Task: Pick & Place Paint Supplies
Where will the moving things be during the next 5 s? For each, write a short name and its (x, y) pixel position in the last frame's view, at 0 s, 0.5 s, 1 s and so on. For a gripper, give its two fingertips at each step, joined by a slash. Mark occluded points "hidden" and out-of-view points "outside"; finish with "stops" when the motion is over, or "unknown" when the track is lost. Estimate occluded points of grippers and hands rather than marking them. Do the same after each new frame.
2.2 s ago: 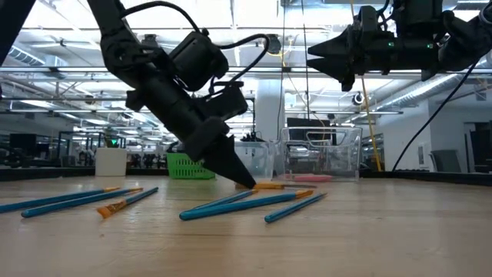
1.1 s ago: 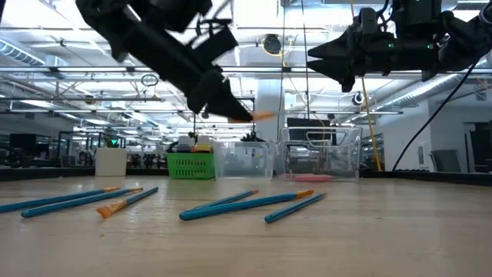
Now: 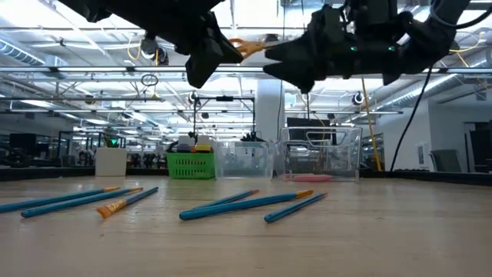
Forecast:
orange-handled scissors: (261, 48) (260, 51) (260, 54) (266, 57) (293, 102) (310, 156) (311, 173) stops
robot's left gripper: (241, 55)/(241, 56) (241, 58)/(241, 59) (240, 61)/(240, 62) (247, 63)/(248, 64) (239, 94)/(246, 96) (238, 120)/(250, 116) (217, 109)/(226, 98) (118, 155)/(140, 146) (93, 196)/(118, 195) (105, 195)/(108, 195) (109, 190)/(110, 190)
robot's right gripper: (273, 60)/(271, 72) (253, 59)/(254, 75) (252, 57)/(253, 64) (257, 57)/(257, 59) (290, 96)/(290, 96) (318, 139)/(321, 140) (313, 109)/(321, 112) (314, 60)/(318, 67) (314, 47)/(316, 58) (317, 36)/(318, 49) (318, 34)/(318, 48)

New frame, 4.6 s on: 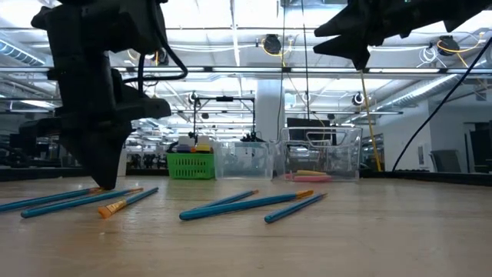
blue paintbrush: (52, 199) (51, 195) (165, 137) (215, 111) (239, 125) (241, 165) (241, 173) stops
robot's left gripper: (104, 196)/(104, 196) (117, 181)/(118, 181) (205, 91)/(205, 91) (239, 54)/(239, 54) (245, 100)/(245, 100) (244, 121)/(251, 120) (212, 101)/(226, 94) (150, 139)/(171, 130) (124, 175)/(150, 168) (124, 194)/(149, 190) (126, 195)/(132, 194)
robot's right gripper: (318, 35)/(318, 49) (318, 35)/(318, 49) (312, 33)/(312, 44) (307, 55)/(309, 62) (307, 62)/(310, 67) (307, 61)/(310, 67) (310, 44)/(312, 52) (318, 18)/(318, 29) (318, 12)/(318, 24) stops

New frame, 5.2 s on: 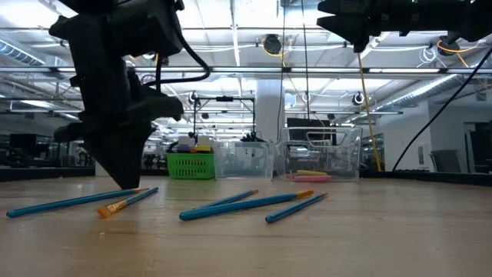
blue paintbrush: (78, 201) (78, 201) (78, 201) (78, 201) (82, 201) (87, 201) (65, 193) (94, 174) (163, 120) (217, 113) (240, 141)
robot's left gripper: (133, 193)/(139, 193) (150, 186)/(166, 185) (172, 150)/(187, 149) (129, 165)/(146, 171) (117, 181)/(137, 187) (111, 184)/(131, 188) (134, 188)/(136, 188) (162, 160)/(162, 160) (211, 104)/(211, 103) (252, 78)/(252, 78) (255, 117)/(255, 116)
robot's right gripper: (318, 10)/(318, 22) (318, 10)/(318, 22) (318, 10)/(318, 22) (319, 7)/(318, 19) (319, 6)/(318, 19) (319, 6)/(318, 19) (319, 6)/(318, 19) (319, 6)/(318, 19) (319, 6)/(318, 19) (319, 14)/(318, 26) (320, 42)/(322, 49)

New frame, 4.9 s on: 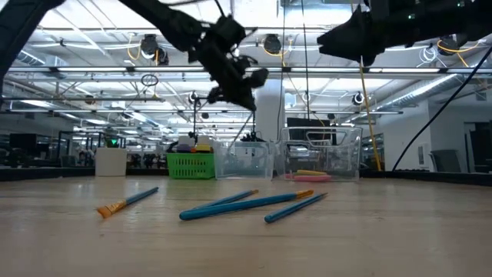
blue paintbrush: (240, 132) (243, 173) stops
blue paintbrush with wide flat bristles: (128, 202) (128, 202) (128, 202) (128, 202) (128, 202) (122, 202) (114, 202) (106, 202) stops
thin blue paintbrush: (223, 202) (223, 202) (223, 202) (223, 202) (223, 202) (211, 197) (196, 192) (191, 190) stops
thick blue paintbrush: (247, 205) (247, 205) (247, 205) (247, 205) (247, 205) (227, 199) (203, 192) (191, 191) stops
fine-tipped blue paintbrush: (296, 207) (296, 207) (296, 207) (296, 207) (296, 207) (273, 200) (258, 163) (275, 90) hidden (277, 2) (272, 8)
robot's left gripper: (255, 108)/(255, 108) (254, 121)/(259, 120) (237, 66)/(246, 57) (210, 60)/(218, 44) (204, 68)/(211, 51) (204, 70)/(211, 54) (204, 70)/(211, 54) (208, 66)/(217, 48) (230, 45)/(236, 27) (244, 8)/outside outside
robot's right gripper: (320, 40)/(322, 47) (320, 44)/(322, 50) (321, 43)/(319, 52) (340, 115)/(327, 121) (341, 186)/(328, 183) (379, 218)/(374, 217) (390, 217)/(390, 217) (342, 108)/(342, 108) (324, 54)/(324, 54) (305, 3)/(305, 3) (296, 27)/(296, 27)

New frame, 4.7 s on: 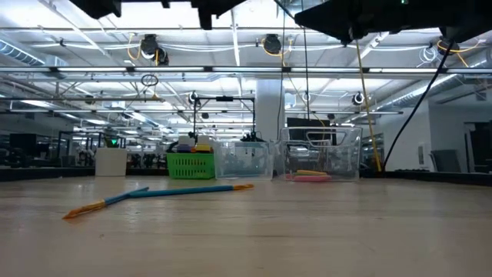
fine-tipped blue paintbrush: (277, 2) (268, 12) (260, 23) (252, 43) (247, 105) (245, 148) (247, 173) (247, 173) (247, 173) hidden hidden
robot's left gripper: outside outside outside (246, 31)/(246, 30) (238, 103)/(238, 102) (244, 114)/(252, 108) (253, 91)/(263, 79) (250, 107)/(259, 93) (238, 182)/(255, 181) (234, 197)/(241, 197) (259, 173)/(259, 173)
robot's right gripper: (299, 22)/(299, 22) (296, 27)/(296, 27) (294, 38)/(294, 38) (296, 56)/(297, 58) (295, 68)/(300, 71) (295, 68)/(299, 72) (294, 67)/(297, 71) (294, 65)/(297, 69) (293, 55)/(294, 61) stops

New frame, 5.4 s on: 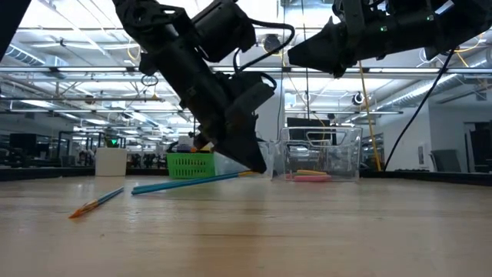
thin blue paintbrush: (195, 181) (198, 187) (199, 187) (200, 187) (200, 187) (201, 182) (214, 143) (246, 53) (250, 42) (250, 47) (251, 54)
thick blue paintbrush: (196, 182) (201, 189) stops
robot's left gripper: (264, 166)/(264, 166) (260, 166)/(268, 163) (245, 178)/(253, 177) (256, 167)/(261, 167) (255, 187)/(263, 189) (250, 198)/(250, 198) (263, 110)/(263, 110) outside outside outside outside
robot's right gripper: (293, 56)/(294, 61) (293, 56)/(294, 61) (293, 56)/(294, 61) (293, 56)/(294, 61) (293, 56)/(294, 62) (293, 56)/(294, 62) (293, 57)/(295, 63) (289, 48)/(290, 58) (263, 34)/(265, 49) (262, 37)/(262, 40) (262, 43)/(262, 44)

